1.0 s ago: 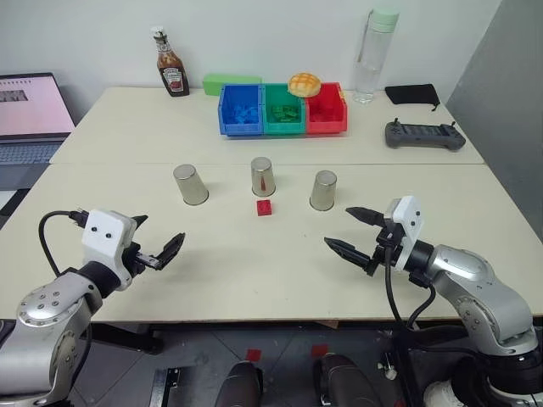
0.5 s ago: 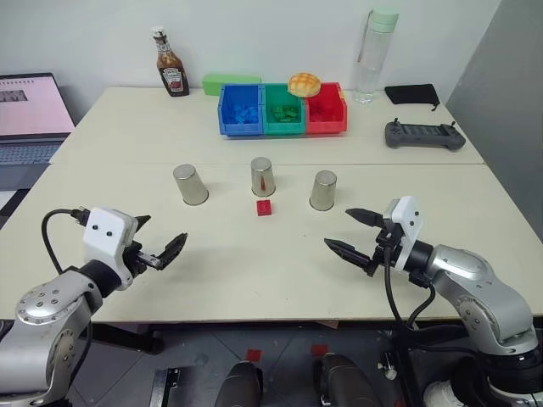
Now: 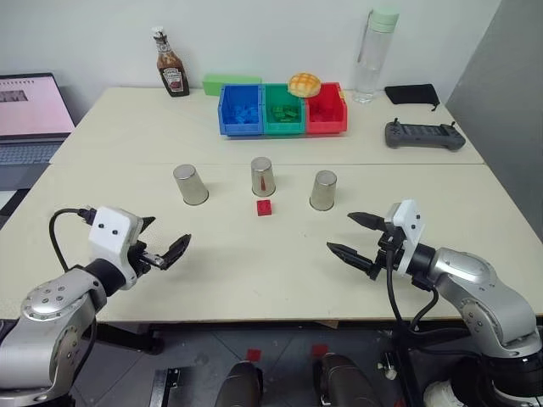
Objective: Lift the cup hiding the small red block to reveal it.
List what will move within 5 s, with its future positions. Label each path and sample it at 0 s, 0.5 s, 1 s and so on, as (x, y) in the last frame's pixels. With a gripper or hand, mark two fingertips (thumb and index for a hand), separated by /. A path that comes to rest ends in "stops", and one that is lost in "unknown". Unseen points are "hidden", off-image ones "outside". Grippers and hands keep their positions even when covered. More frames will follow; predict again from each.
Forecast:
steel cup: (263, 177) (263, 177) (261, 177) (264, 195) (230, 190) (195, 184) (190, 181) stops
steel cup: (191, 185) (191, 185) (191, 185) (191, 185) (219, 184) (246, 184) (252, 184) stops
left gripper: (155, 218)/(191, 235) (156, 217)/(192, 233) (157, 224)/(192, 239) (152, 221)/(187, 236) (151, 213)/(186, 227) (150, 205)/(184, 218) (160, 191)/(191, 202) (176, 177)/(203, 188) (182, 173)/(207, 185) (184, 173)/(206, 183) (187, 172)/(205, 181)
right gripper: (347, 215)/(327, 243) (348, 217)/(327, 246) (350, 219)/(330, 248) (349, 216)/(329, 246) (341, 213)/(321, 243) (333, 209)/(313, 240) (316, 208)/(299, 241) (300, 216)/(286, 252) (297, 217)/(283, 254) stops
hand on the right: outside outside (266, 183)/(249, 173) (274, 203)/(252, 198) outside outside outside outside outside outside outside

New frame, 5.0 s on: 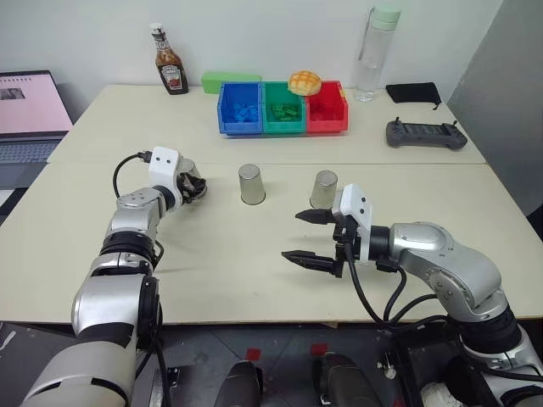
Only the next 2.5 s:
steel cup: (190, 179) (172, 172) (140, 174) (132, 193) (130, 196) (126, 200)
left gripper: (187, 172)/(205, 181) (169, 164)/(188, 173) (137, 166)/(157, 173) (129, 178)/(153, 186) (132, 165)/(166, 177) (135, 170)/(173, 185)
right gripper: (295, 216)/(281, 254) (293, 217)/(279, 254) (292, 216)/(277, 254) (294, 211)/(278, 249) (298, 204)/(281, 240) (304, 195)/(286, 231)

